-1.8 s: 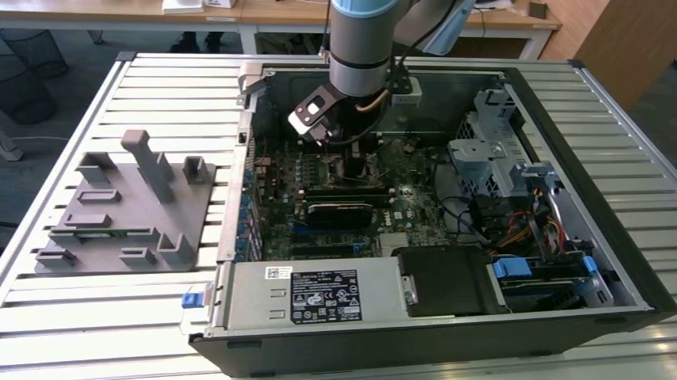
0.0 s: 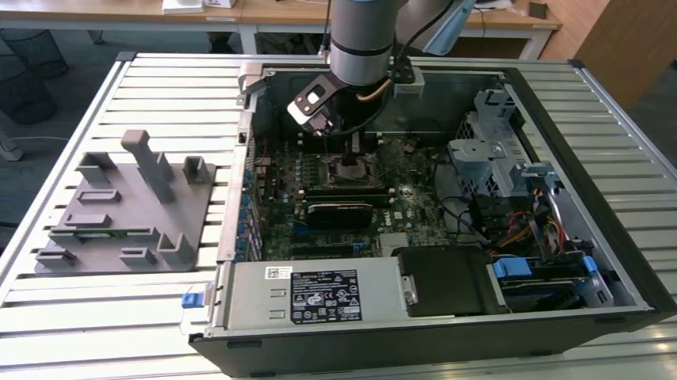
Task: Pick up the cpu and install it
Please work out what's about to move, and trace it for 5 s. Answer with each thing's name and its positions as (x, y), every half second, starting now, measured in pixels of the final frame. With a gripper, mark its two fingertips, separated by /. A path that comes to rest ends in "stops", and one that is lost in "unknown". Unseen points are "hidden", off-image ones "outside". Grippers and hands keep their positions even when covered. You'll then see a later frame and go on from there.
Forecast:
gripper: (348, 168)/(347, 167) (348, 168)/(348, 167) (348, 167)/(348, 167) (348, 166)/(348, 166) (348, 165)/(348, 165) (348, 164)/(348, 164) (348, 162)/(348, 162) (348, 160)/(348, 160) (348, 159)/(348, 158) (349, 156)/(349, 156) (349, 153)/(349, 153)

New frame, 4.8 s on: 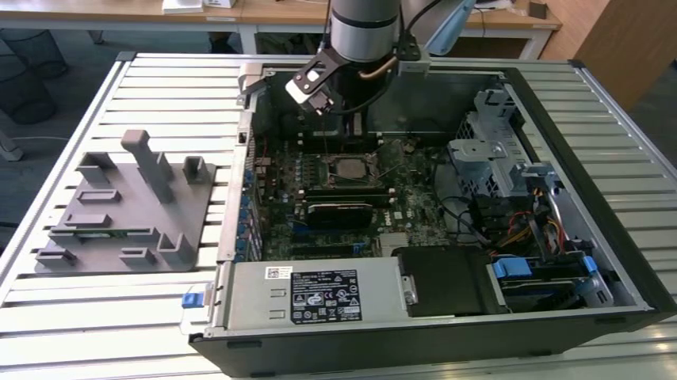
gripper: (349, 154)/(349, 154) (349, 151)/(349, 151) (350, 149)/(350, 148) (350, 149)/(350, 149) (351, 150)/(351, 150) (355, 150)/(355, 150) (360, 150)/(359, 150) (364, 150)/(364, 150) (368, 150)/(368, 150) (371, 150)/(371, 149) (376, 149)/(376, 149)

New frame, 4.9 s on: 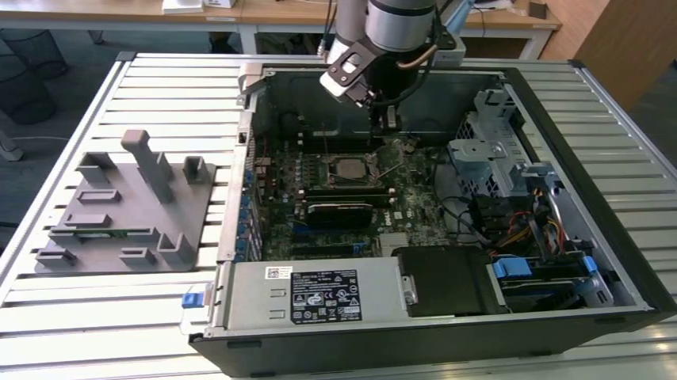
gripper: (374, 149)/(374, 149) (382, 149)/(382, 149) (389, 149)/(389, 148) (396, 149)/(396, 148) (401, 149)/(401, 148) (404, 149)/(404, 149) (409, 150)/(409, 149) (411, 150)/(411, 150) (411, 151)/(411, 151) stops

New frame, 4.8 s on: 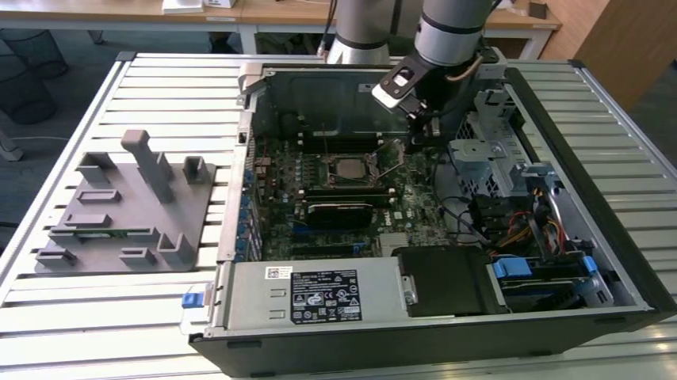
metal CPU socket cover: (389, 156) (389, 156) (389, 156) (389, 156) (389, 156) (389, 156) (388, 155) (386, 154) (383, 153) (380, 152) (376, 151)
gripper: (410, 155)/(410, 155) (409, 157)/(409, 157) (407, 158)/(407, 157) (407, 158)/(407, 157) (406, 158)/(406, 157) (405, 158)/(405, 157) (403, 158)/(403, 158) (398, 158)/(398, 158) (394, 158)/(394, 158) (390, 159)/(390, 159) (382, 159)/(382, 159)

